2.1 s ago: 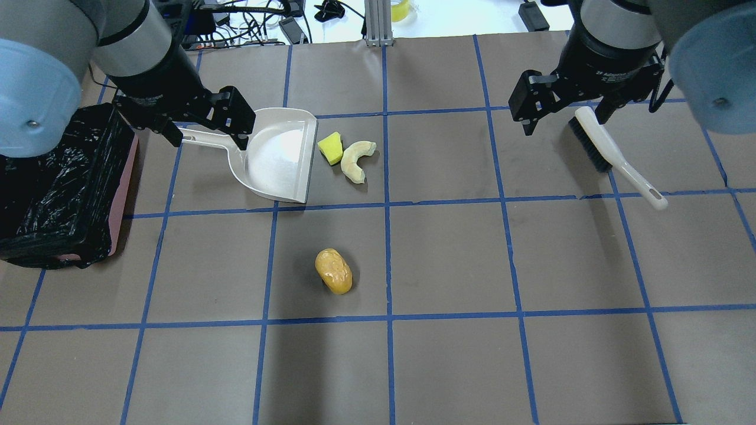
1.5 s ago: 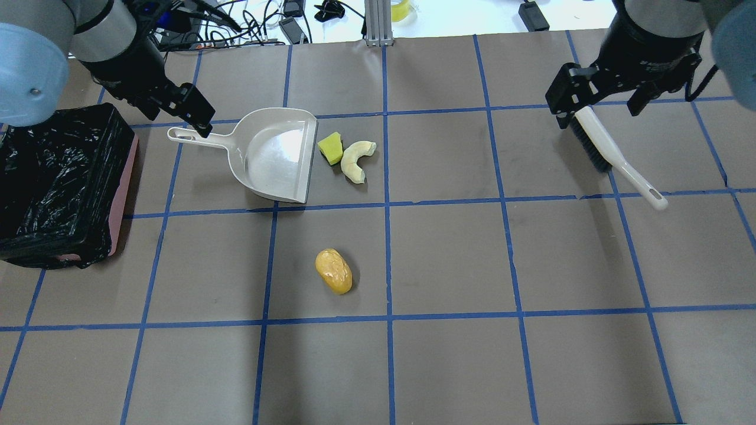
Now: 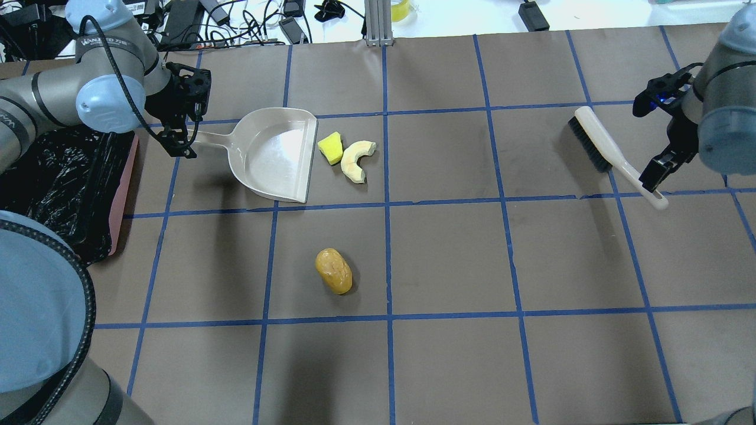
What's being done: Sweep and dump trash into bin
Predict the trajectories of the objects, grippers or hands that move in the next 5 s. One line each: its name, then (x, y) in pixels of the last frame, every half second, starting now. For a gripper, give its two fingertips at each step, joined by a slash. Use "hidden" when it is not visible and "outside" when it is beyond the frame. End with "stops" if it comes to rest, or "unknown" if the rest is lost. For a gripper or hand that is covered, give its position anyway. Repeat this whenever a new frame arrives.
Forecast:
white hand brush with black bristles: (611, 151) (611, 151) (608, 154) (605, 156) (593, 157) (566, 155) (538, 155) (506, 164) (475, 172) (462, 177) (447, 180)
robot's left gripper: (199, 125)/(193, 159) (200, 128)/(194, 161) (196, 131)/(190, 161) (196, 139)/(193, 158) (192, 142)/(190, 154) (188, 144)/(185, 156) (192, 143)/(190, 155) stops
robot's right gripper: (647, 189)/(680, 162) (636, 201)/(663, 177) (636, 205)/(657, 186) (643, 198)/(652, 191) (640, 189)/(650, 181) (594, 193)/(607, 186) (555, 207)/(569, 201) (504, 215)/(519, 211) (485, 220)/(500, 217) (473, 225)/(488, 222) (460, 228)/(475, 225)

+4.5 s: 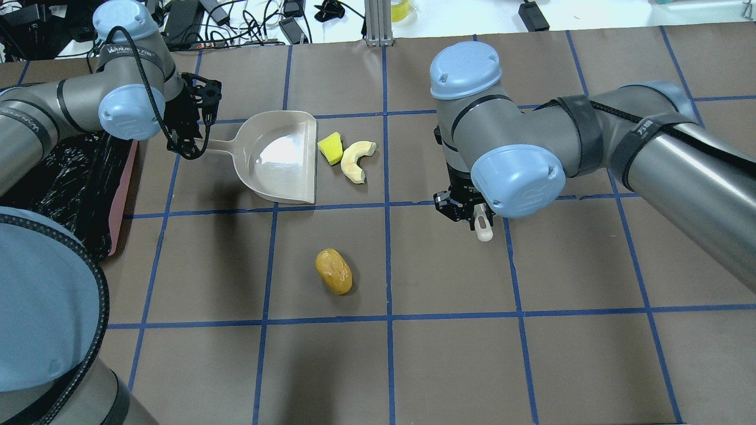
beige dustpan: (266, 155) (266, 155) (266, 155) (266, 155) (267, 157) (266, 157) (264, 158) (259, 168) (249, 204) (249, 234) (249, 244)
white hand brush with black bristles: (463, 177) (447, 180) (416, 179) (383, 161) (358, 157) (332, 157) (307, 158) (306, 153) (367, 166) (405, 209) (410, 225)
yellow sponge piece: (331, 148) (331, 148) (331, 148) (331, 148) (329, 148) (302, 149) (276, 151) (254, 161) (245, 194) (244, 223) (243, 233)
pale curved peel piece: (356, 161) (356, 161) (356, 161) (356, 161) hidden hidden hidden hidden (250, 226) (250, 256) (249, 267)
robot's left gripper: (199, 144)/(196, 156) (198, 144)/(196, 156) (198, 144)/(196, 156) (199, 145)/(197, 157) (200, 147)/(197, 159) (200, 148)/(197, 159) (199, 147)/(197, 159) (189, 155)/(186, 167) (176, 189)/(172, 202) (174, 223)/(171, 238) (170, 237)/(167, 252)
robot's right gripper: (474, 225)/(489, 222) (461, 228)/(475, 225) (429, 227)/(444, 225) (396, 206)/(409, 204) (363, 203)/(376, 202) (309, 215)/(321, 215) (279, 212)/(293, 212) (321, 194)/(334, 193) (379, 217)/(394, 215) (417, 270)/(433, 270) (423, 285)/(439, 285)

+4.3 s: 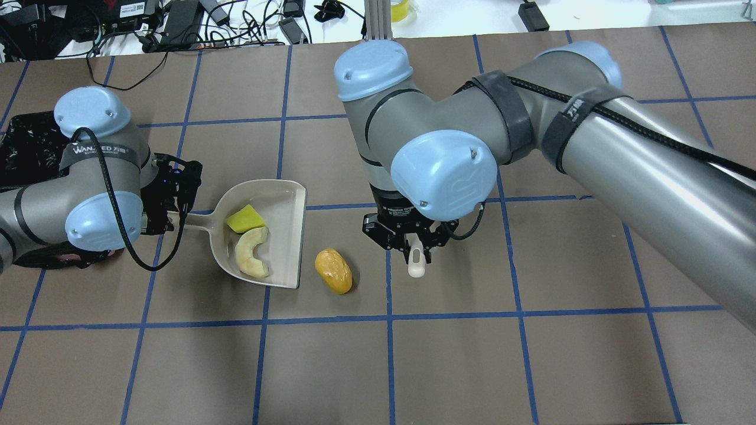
beige dustpan: (249, 230) (249, 241) (248, 251) (248, 254) (248, 254) (248, 254) (247, 253) (245, 252) (244, 246) (238, 230) (200, 197)
white hand brush with black bristles: (404, 204) (408, 220) (412, 236) (413, 255) (388, 285) (335, 298) (304, 283) (285, 257) (301, 232) (366, 182) (452, 143)
yellow sponge piece: (244, 220) (243, 230) (242, 240) (242, 242) (242, 242) (242, 242) (238, 242) (233, 241) (231, 236) (227, 223) (187, 196)
pale curved peel piece: (250, 253) (249, 263) (248, 274) (248, 276) (248, 276) (248, 276) (247, 275) (246, 273) (247, 267) (243, 252) (207, 222)
orange potato-like lump: (334, 272) (334, 272) (334, 272) (334, 272) (334, 272) hidden hidden hidden hidden (261, 208) (220, 175)
robot's left gripper: (174, 216)/(171, 230) (172, 234)/(169, 248) (169, 241)/(166, 256) (169, 242)/(166, 257) (169, 241)/(166, 257) (169, 241)/(166, 257) (169, 241)/(166, 257) (168, 239)/(164, 255) (164, 239)/(161, 254) (166, 235)/(165, 250) (121, 207)/(121, 222)
robot's right gripper: (410, 258)/(426, 257) (422, 282)/(438, 282) (424, 288)/(440, 288) (425, 306)/(442, 307) (389, 342)/(405, 344) (342, 355)/(357, 358) (292, 324)/(306, 326) (267, 296)/(281, 299) (306, 280)/(321, 279) (368, 229)/(383, 228) (456, 193)/(472, 192)

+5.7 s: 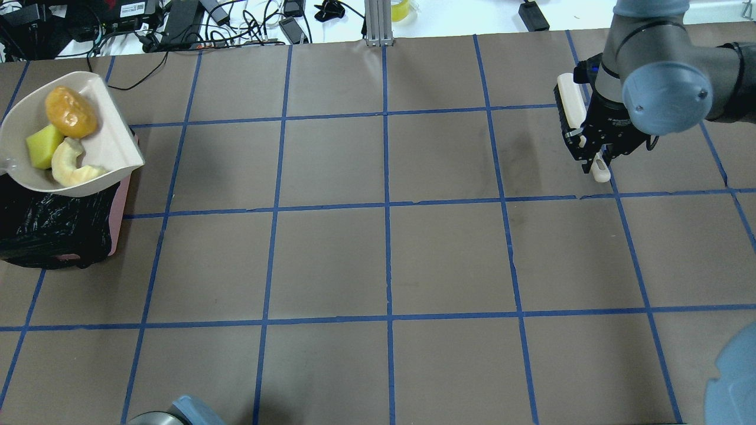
beige dustpan: (59, 137) (14, 171) (0, 184) (0, 188) (0, 185) (0, 178) (0, 180) (0, 169) (11, 142) (81, 115) (181, 119)
white hand brush with black bristles: (580, 122) (603, 133) (611, 146) stops
yellow sponge piece: (44, 145) (0, 159) hidden hidden (6, 166) (31, 168) (78, 174) (85, 165) stops
pale curved peel piece: (71, 165) (22, 188) hidden hidden (72, 202) stops
orange potato-like lump: (71, 112) (22, 137) hidden hidden hidden hidden hidden hidden hidden hidden hidden
robot's left gripper: outside outside outside outside outside outside outside outside outside outside (103, 121)/(102, 135)
robot's right gripper: (585, 169)/(600, 168) (618, 180)/(632, 178) (622, 192)/(636, 189) (621, 192)/(635, 190) (620, 193)/(633, 190) (613, 193)/(640, 188) (611, 191)/(646, 185) (611, 183)/(654, 174) (615, 150)/(667, 140) (588, 118)/(648, 107) (535, 114)/(601, 105)

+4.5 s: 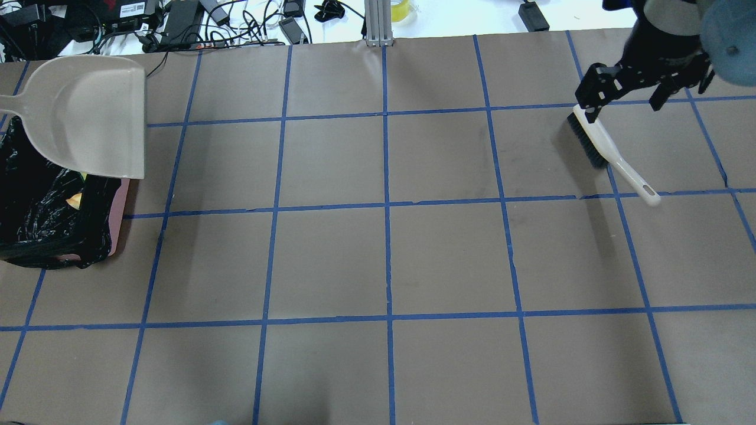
beige dustpan: (77, 114) (177, 119) (231, 130) (253, 145) (262, 152) stops
robot's left gripper: outside (98, 120)/(97, 134) (179, 130)/(177, 142) (194, 139)/(192, 151) (194, 140)/(192, 152) (198, 129)/(192, 157) (214, 108)/(216, 142) (222, 98)/(239, 132) (218, 99)/(248, 127) (210, 104)/(253, 121) (199, 118)/(250, 126)
robot's right gripper: (591, 119)/(650, 108) (537, 114)/(603, 105) (523, 113)/(589, 105) stops

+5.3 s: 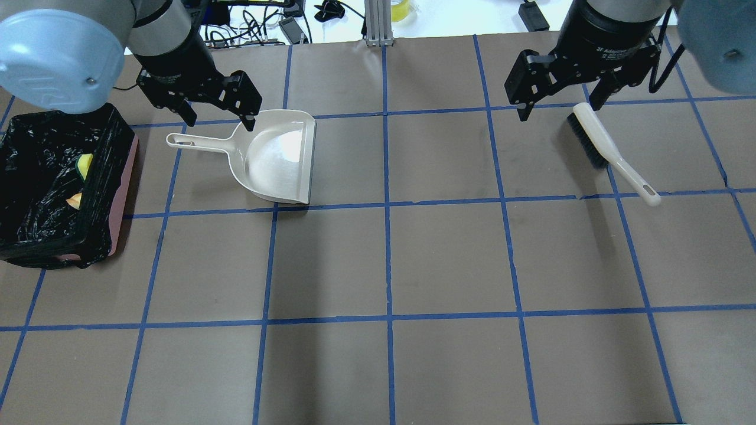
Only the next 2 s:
robot's left gripper: (197, 124)/(251, 128) (196, 140)/(252, 139) (197, 144)/(253, 142) (200, 149)/(255, 148) (203, 150)/(258, 147)

